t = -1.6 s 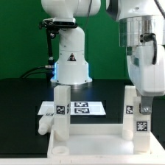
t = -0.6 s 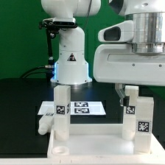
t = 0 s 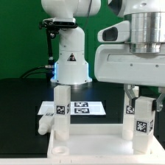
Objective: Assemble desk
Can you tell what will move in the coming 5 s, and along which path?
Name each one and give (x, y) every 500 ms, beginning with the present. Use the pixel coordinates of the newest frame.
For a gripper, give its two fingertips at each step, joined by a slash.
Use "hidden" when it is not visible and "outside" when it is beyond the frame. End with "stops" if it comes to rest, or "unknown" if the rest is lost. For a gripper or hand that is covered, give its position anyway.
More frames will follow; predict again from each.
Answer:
white table leg: (144, 126) (143, 126) (142, 126) (141, 126) (140, 126) (140, 126) (138, 126) (140, 126) stops
gripper: (139, 107)/(154, 109) (138, 107)/(151, 110) (137, 107)/(148, 110) (135, 107)/(145, 110) (134, 107)/(143, 110) (134, 106)/(143, 109) (130, 106)/(144, 109) (131, 102)/(156, 109) (137, 101)/(161, 108) (135, 107)/outside (127, 110)/(161, 108)

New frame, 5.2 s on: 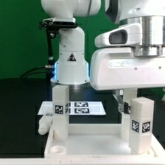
white table leg: (141, 126) (143, 127) (140, 126) (141, 126) (142, 127) (143, 127) (143, 127) (143, 127) (143, 127) (146, 127) (143, 127)
gripper: (128, 112)/(160, 109) (137, 111)/(152, 111) (136, 110)/(150, 111) (141, 110)/(149, 112) (133, 110)/(158, 114) (133, 110)/(158, 114) (132, 110)/(159, 114) (136, 110)/outside (131, 112)/(163, 110) (140, 112)/(155, 111) (138, 111)/(153, 112)

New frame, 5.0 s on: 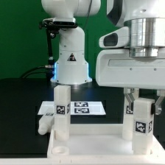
white table leg: (143, 127) (141, 125) (142, 125) (143, 126) (142, 126) (140, 127) (137, 127) (135, 127) stops
white square tabletop: (100, 143) (99, 143) (99, 142) (99, 142) (99, 142) (97, 142) (96, 141) stops
gripper: (138, 111)/(153, 112) (139, 110)/(148, 112) (143, 109)/(149, 113) (136, 108)/(164, 113) (128, 111)/(163, 111) (134, 111)/(150, 112) (131, 111)/(147, 112) (123, 97)/(145, 99) (117, 99)/(151, 102) (94, 85)/(126, 86) (91, 83)/(124, 82)

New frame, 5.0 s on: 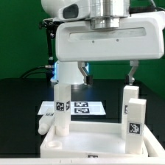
white table leg: (48, 120) (48, 120) (48, 120) (48, 120) (48, 120) (47, 120) (44, 120) (40, 120) (42, 115) (45, 108) (45, 105)
gripper: (91, 83)/(124, 82) (73, 66)/(102, 64) (66, 74)/(93, 71) (55, 83)/(80, 82) (42, 96)/(66, 96) (35, 112)/(58, 114) (30, 115)/(53, 117) (36, 116)/(46, 116) (18, 102)/(28, 102) (33, 105)/(41, 103) (36, 105)/(41, 103)

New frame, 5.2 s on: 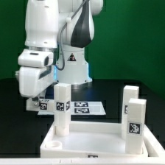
white table leg: (135, 127) (135, 127) (135, 127) (135, 127) (135, 127) (135, 127) (136, 127) (138, 125) stops
white table leg: (44, 105) (42, 105) (36, 108) (31, 109) stops
gripper: (36, 106)/(39, 103) (34, 107)/(34, 104) (31, 111)/(27, 107) (31, 112)/(22, 107) (34, 109)/(20, 102) (52, 95)/(35, 94) (52, 97)/(40, 94) (48, 98)/(40, 94) (39, 96)/(39, 94) (15, 92)/(31, 89) (10, 90)/(30, 91)

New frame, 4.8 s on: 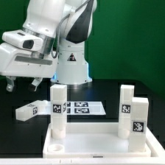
gripper: (12, 91)/(29, 91) (5, 87)/(29, 90) (6, 87)/(29, 92) (12, 87)/(27, 94) (16, 91)/(35, 96) (17, 87)/(35, 93) (16, 92)/(31, 99) (20, 95)/(34, 102) (24, 104)/(41, 107) (18, 103)/(34, 107) (22, 106)/(36, 111)

